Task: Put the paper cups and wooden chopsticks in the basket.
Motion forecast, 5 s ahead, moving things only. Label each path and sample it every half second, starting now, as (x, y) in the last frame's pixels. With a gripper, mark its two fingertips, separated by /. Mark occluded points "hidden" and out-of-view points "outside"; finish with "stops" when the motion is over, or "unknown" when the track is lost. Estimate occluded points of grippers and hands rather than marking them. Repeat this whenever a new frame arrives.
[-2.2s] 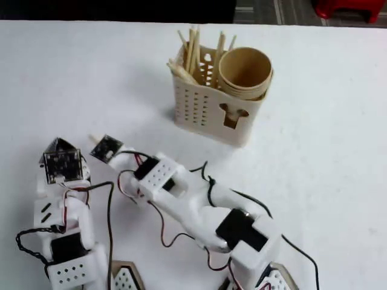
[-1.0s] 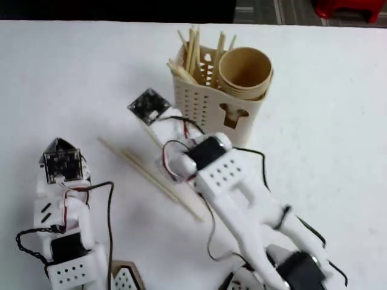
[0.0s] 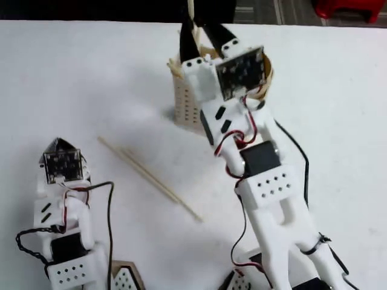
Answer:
wooden chopstick: (193, 29) (205, 40) (209, 71) stops
wooden chopstick: (138, 170) (138, 170) (138, 170) (138, 170) (138, 170) (139, 170) (149, 170) (158, 170) (159, 169) (162, 168) (166, 169)
wooden chopstick: (163, 185) (163, 185) (163, 185) hidden hidden hidden hidden (180, 187) (180, 187) (189, 190) (189, 190)
right gripper: (188, 16)/(195, 17) (201, 36)/(211, 33) (176, 74)/(192, 69) (154, 153)/(168, 143) (147, 178)/(158, 168) (145, 179)/(154, 170) (154, 176)/(160, 170) (162, 175)/(168, 169) (160, 173)/(166, 167) (161, 171)/(167, 165) (167, 168)/(175, 161)

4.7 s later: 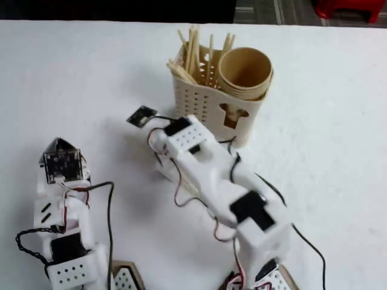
wooden chopstick: (166, 169) (166, 169) hidden hidden (166, 156) (167, 109) (183, 56) (193, 55) (201, 66) (204, 71) (204, 71)
right gripper: (164, 172)/(171, 166) (168, 166)/(178, 158) (163, 172)/(170, 166) (161, 174)/(166, 170) (166, 160)/(170, 156) (161, 106)/(167, 102) (175, 51)/(185, 47) (175, 51)/(187, 46) (170, 65)/(184, 59) (163, 115)/(178, 106) (168, 163)/(180, 153)

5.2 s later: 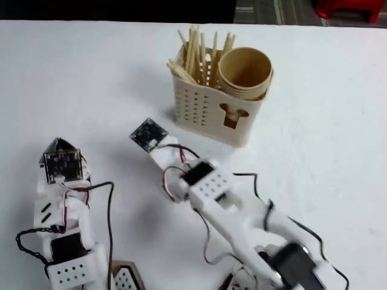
wooden chopstick: hidden hidden (179, 185) (175, 157) (178, 103) (195, 52) (206, 22) (198, 77) stops
left gripper: (57, 138)/(60, 138) (57, 138)/(60, 138) (57, 138)/(60, 138) (57, 138)/(60, 138) (57, 138)/(60, 138) (57, 138)/(60, 138) (57, 138)/(60, 138) (57, 138)/(60, 138) (61, 137)/(65, 137) (73, 135)/(77, 135) (89, 134)/(92, 134)
right gripper: (171, 179)/(182, 170) (170, 184)/(178, 176) (168, 176)/(172, 173) (161, 143)/(166, 139) (165, 86)/(172, 83) (188, 39)/(195, 38) (202, 18)/(216, 14) (210, 70)/(222, 66) (219, 122)/(225, 121) (223, 146)/(228, 145) (223, 162)/(228, 160)

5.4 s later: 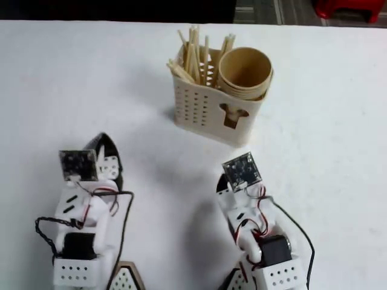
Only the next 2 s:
left gripper: (101, 133)/(105, 133) (106, 164)/(109, 165) (110, 190)/(113, 191) stops
right gripper: (223, 174)/(228, 172) (226, 190)/(231, 188) (228, 203)/(233, 201) stops

